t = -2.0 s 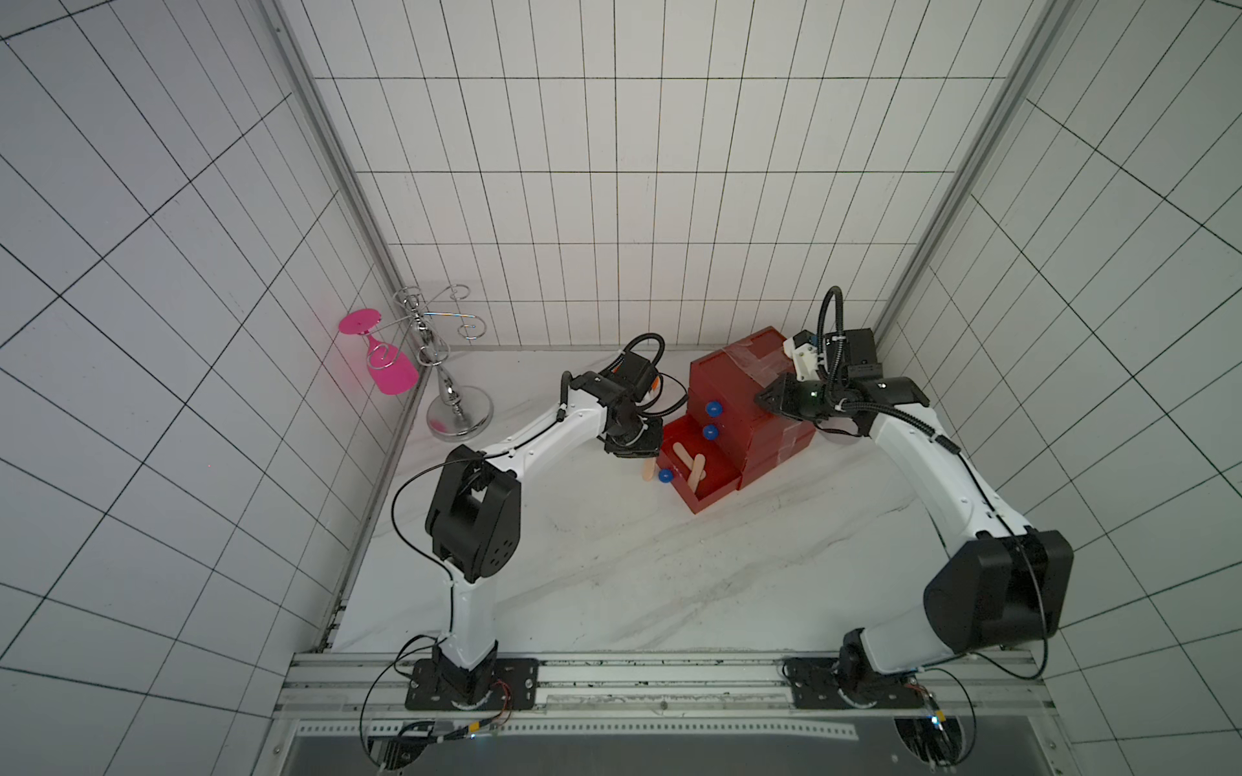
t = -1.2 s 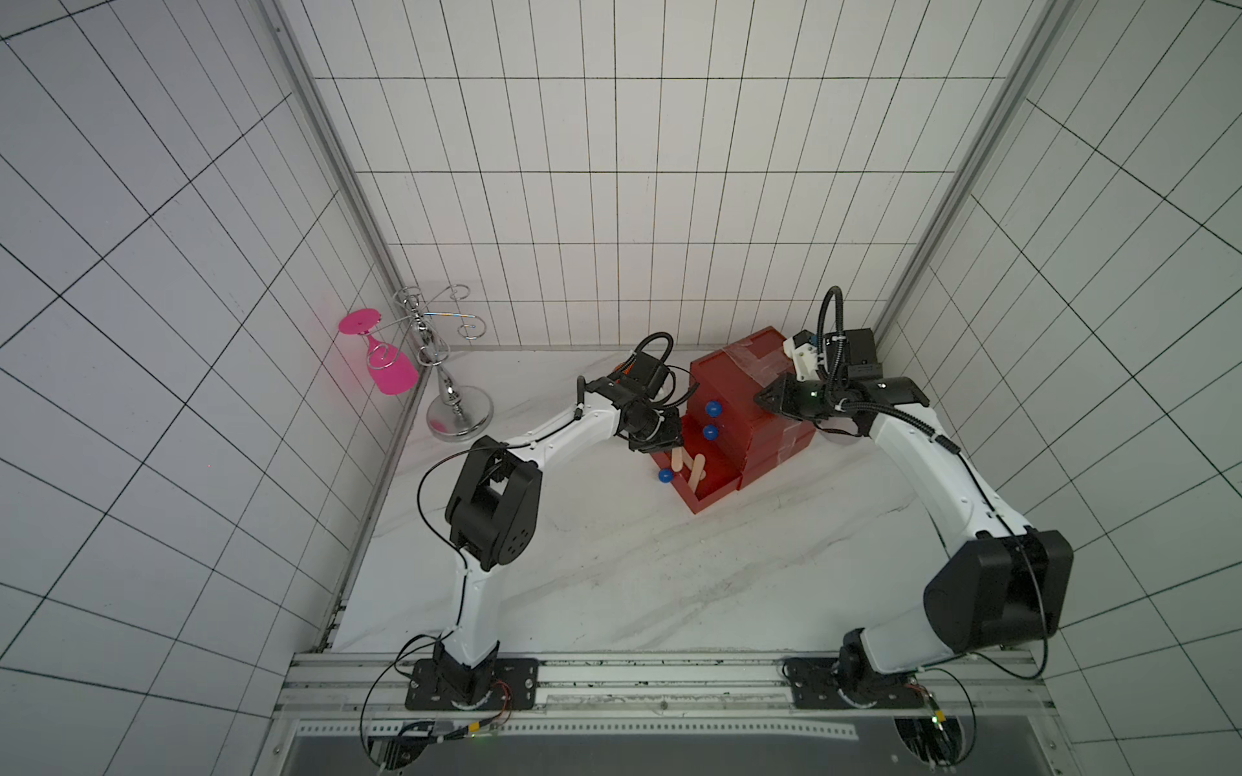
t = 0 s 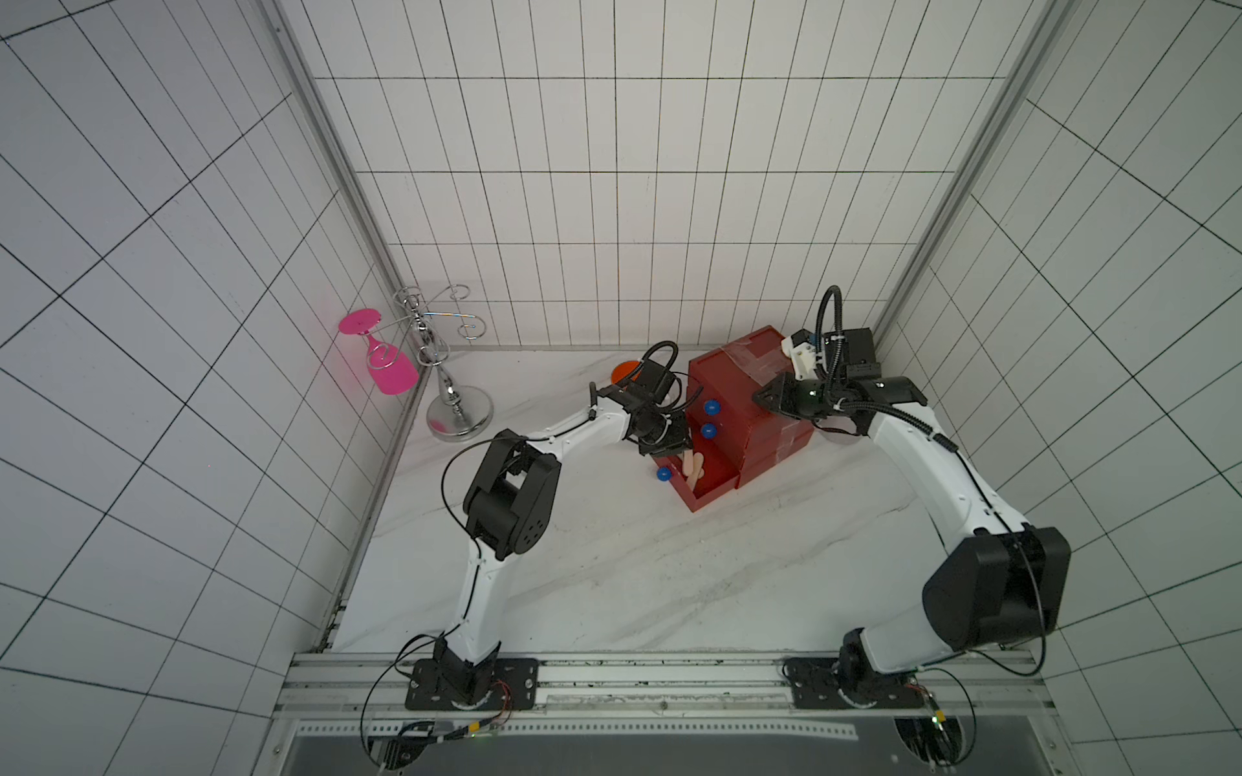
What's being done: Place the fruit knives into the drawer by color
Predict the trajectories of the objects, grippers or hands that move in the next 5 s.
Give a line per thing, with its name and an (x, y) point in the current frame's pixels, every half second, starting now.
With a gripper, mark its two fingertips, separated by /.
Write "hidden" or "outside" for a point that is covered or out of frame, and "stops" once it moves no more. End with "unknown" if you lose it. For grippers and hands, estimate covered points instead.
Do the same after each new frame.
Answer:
beige fruit knife: (687, 460) (693, 454) (693, 454) (693, 454) (693, 454) (694, 454) (696, 454) (703, 448) (709, 445) (715, 441) (720, 438)
red drawer with blue knob: (697, 462) (697, 462) (697, 462) (697, 462) (697, 462) (698, 462) (701, 462) (709, 457) (715, 453) (723, 448) (730, 444)
beige fruit knife: (695, 469) (695, 469) (695, 469) (695, 469) (695, 469) (696, 469) (699, 469) (705, 463) (711, 459) (718, 455) (724, 452)
beige fruit knife: (687, 458) (685, 458) (685, 458) (685, 458) (685, 458) (686, 458) (688, 458) (695, 452) (703, 450) (710, 447) (716, 444)
left gripper: (681, 452)/(689, 448) (673, 456)/(693, 442) (656, 452)/(672, 437) (644, 460)/(656, 446) (639, 483)/(648, 475) (648, 484)/(656, 476) (658, 484)/(664, 476) (668, 477)/(673, 469) (676, 471)/(680, 463) (682, 466)/(687, 458) (688, 462)/(693, 454)

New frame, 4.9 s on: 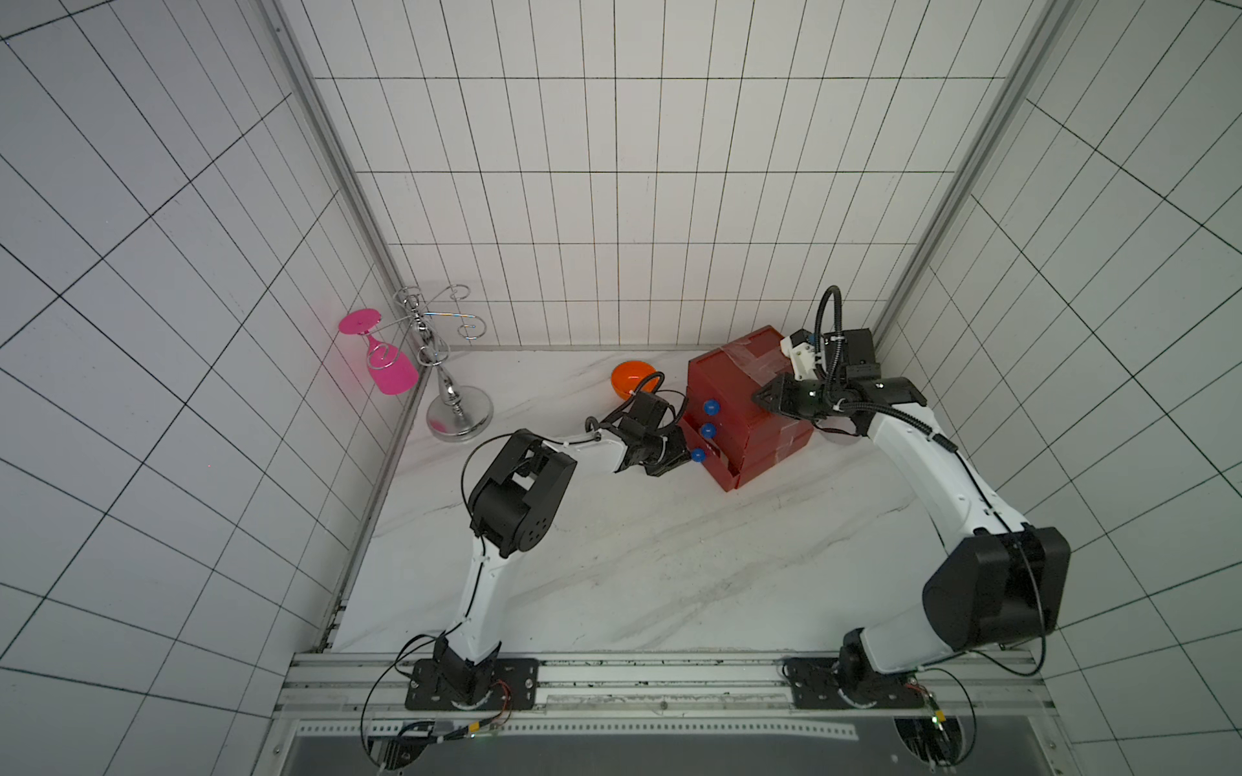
left gripper: (687, 462)/(693, 454) (690, 461)/(696, 453) (690, 458)/(696, 450) (674, 449)/(680, 441) (629, 455)/(635, 445) (590, 469)/(599, 461) (551, 484)/(562, 476) (524, 477)/(544, 470) (499, 464)/(531, 459) (475, 451)/(517, 448) (467, 440)/(519, 438)
right gripper: (753, 402)/(755, 394) (753, 402)/(755, 394) (753, 402)/(755, 394) (755, 402)/(757, 394) (763, 403)/(765, 393) (784, 430)/(784, 408) (805, 456)/(803, 424) (807, 471)/(808, 436) (805, 483)/(810, 448) (802, 494)/(811, 459) (788, 496)/(793, 466)

